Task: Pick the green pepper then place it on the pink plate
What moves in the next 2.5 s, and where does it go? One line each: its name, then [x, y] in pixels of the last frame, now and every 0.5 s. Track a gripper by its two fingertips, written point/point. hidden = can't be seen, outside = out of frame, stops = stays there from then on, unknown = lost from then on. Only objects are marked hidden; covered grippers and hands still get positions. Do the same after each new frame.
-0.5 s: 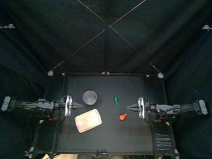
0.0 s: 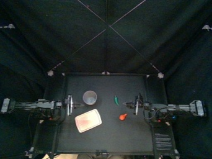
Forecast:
green pepper: [116, 100] [116, 100] hidden hidden [124, 100] [129, 100]
right gripper: [123, 104]/[123, 103] [118, 104]/[122, 99] [114, 102]/[119, 97] [116, 101]/[119, 99] [122, 102]/[123, 100] [128, 102]/[130, 100]

